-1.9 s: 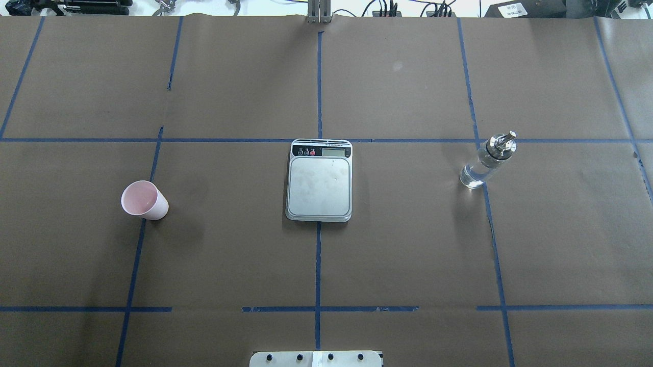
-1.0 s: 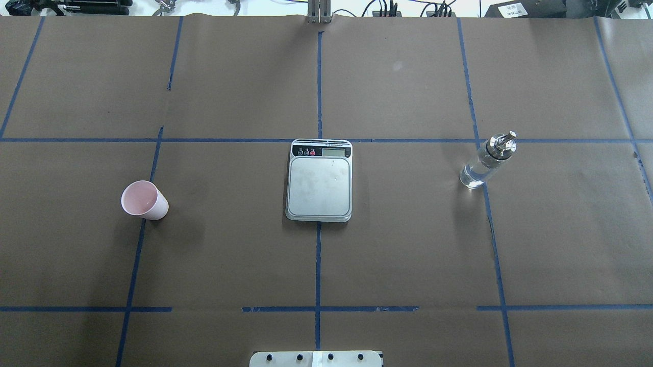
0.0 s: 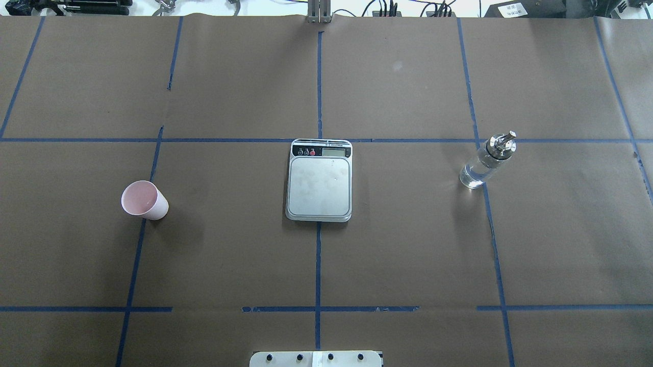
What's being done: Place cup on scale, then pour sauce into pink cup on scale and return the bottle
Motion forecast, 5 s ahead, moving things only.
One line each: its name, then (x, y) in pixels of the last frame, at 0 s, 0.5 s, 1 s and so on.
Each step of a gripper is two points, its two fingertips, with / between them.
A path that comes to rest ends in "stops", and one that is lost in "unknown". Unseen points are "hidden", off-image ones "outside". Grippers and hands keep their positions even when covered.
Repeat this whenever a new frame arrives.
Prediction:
pink cup: (145, 201) (145, 201) (145, 201) (145, 201) (145, 201) (145, 201) (146, 201) (155, 198) (178, 192) (253, 171) (308, 162)
left gripper: outside outside outside outside (67, 167)/(66, 174) (92, 181)/(89, 187) (117, 195)/(113, 199) (142, 199)/(136, 202) (168, 186)/(162, 190) (245, 161)/(239, 166) (300, 154)/(293, 159)

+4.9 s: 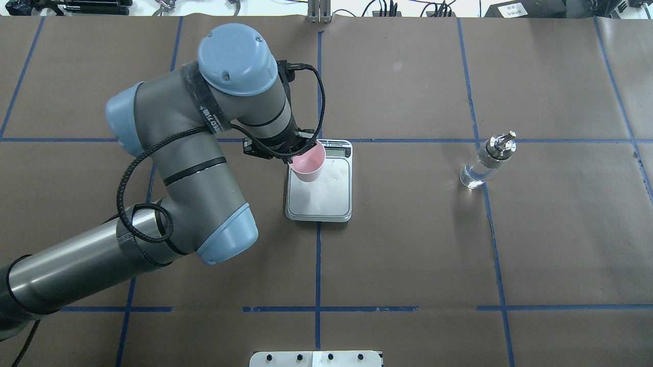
pink cup: (307, 161) (312, 165) (316, 169) stops
left gripper: (299, 154)/(293, 159) (304, 158)/(298, 163) (310, 162)/(304, 167) (315, 162)/(305, 168) (279, 152)/(271, 161) (176, 123)/(170, 133) outside outside outside outside outside
right gripper: outside outside outside outside outside (589, 129)/(606, 117) (569, 139)/(591, 129) (529, 159)/(560, 152) (490, 178)/(529, 175) (479, 183)/(521, 180) (476, 184)/(520, 180)

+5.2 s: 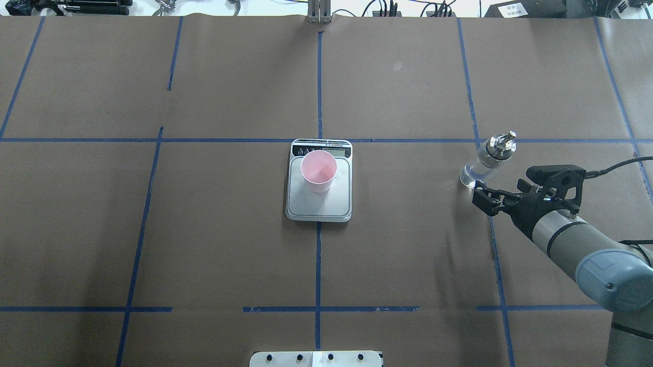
right gripper: (475, 185)/(519, 180) (476, 181)/(520, 176) (470, 179)/(514, 175) (468, 179)/(511, 175) (465, 179)/(508, 175) (463, 177)/(506, 174) (465, 172)/(508, 169) (465, 164)/(507, 162) (461, 157)/(505, 157) (462, 153)/(504, 154) (465, 151)/(502, 153)

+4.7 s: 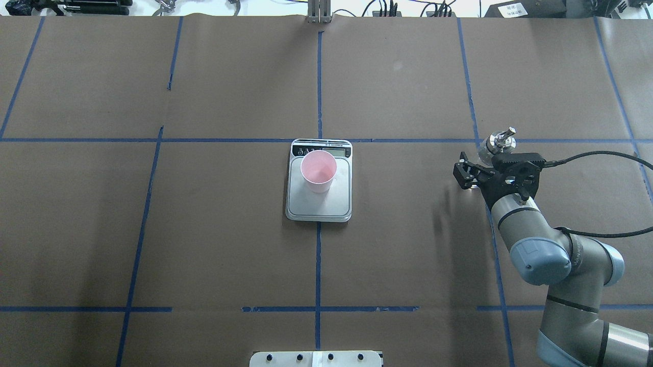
clear glass bottle with metal spout: (486, 161) (486, 159) (485, 150) (484, 141) (478, 134) (466, 130) (462, 132) (447, 133) (431, 136) (416, 140) (402, 142)
right gripper: (463, 153)/(503, 154) (466, 150)/(501, 152) (468, 138)/(502, 144) (467, 129)/(502, 135) (460, 123)/(498, 127) (452, 120)/(492, 118) (450, 123)/(487, 120) (436, 139)/(461, 115) (424, 147)/(440, 116) (412, 151)/(423, 118) (400, 154)/(409, 121)

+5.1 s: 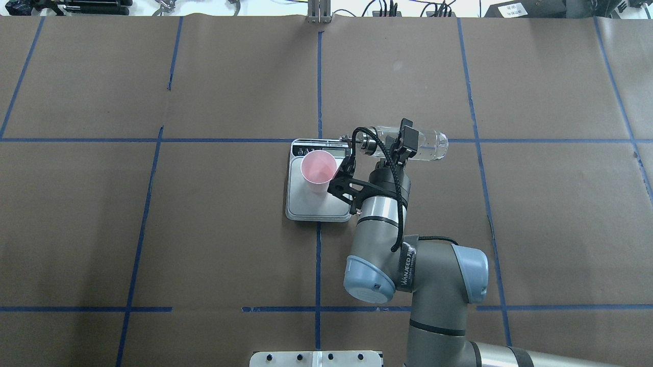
clear glass bottle with metal spout: (400, 143) (391, 146) (386, 148) (386, 145) (381, 141) (382, 141) (383, 141) (383, 141) (383, 139) (388, 137) (395, 139)
right gripper: (398, 155)/(406, 121) (391, 159)/(396, 125) (385, 161)/(391, 126) (381, 159)/(389, 123) (374, 156)/(383, 121) (375, 156)/(384, 120) (375, 156)/(385, 119) (375, 156)/(385, 119) (376, 154)/(385, 118) (383, 152)/(392, 116) (395, 154)/(404, 117)

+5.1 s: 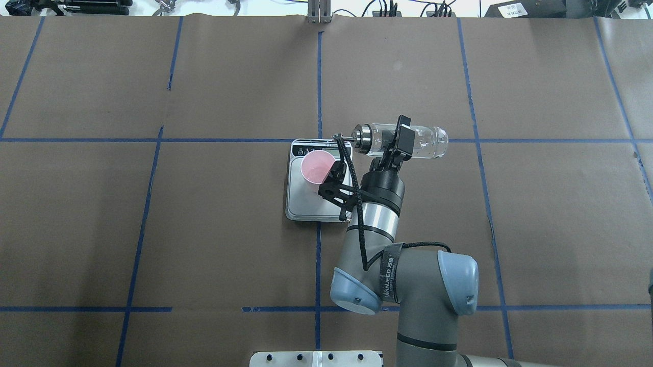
clear glass bottle with metal spout: (396, 140) (376, 151) (365, 160) (388, 165) (411, 169) (450, 176) (474, 186) (481, 189) (485, 189) stops
right gripper: (396, 155)/(405, 117) (373, 162)/(390, 129) (351, 169)/(382, 143) (371, 165)/(407, 150) (391, 162)/(432, 157) (431, 168)/(472, 168) (455, 179)/(495, 179) (463, 181)/(502, 183) (467, 181)/(506, 183) (470, 180)/(510, 183) (470, 180)/(513, 182)

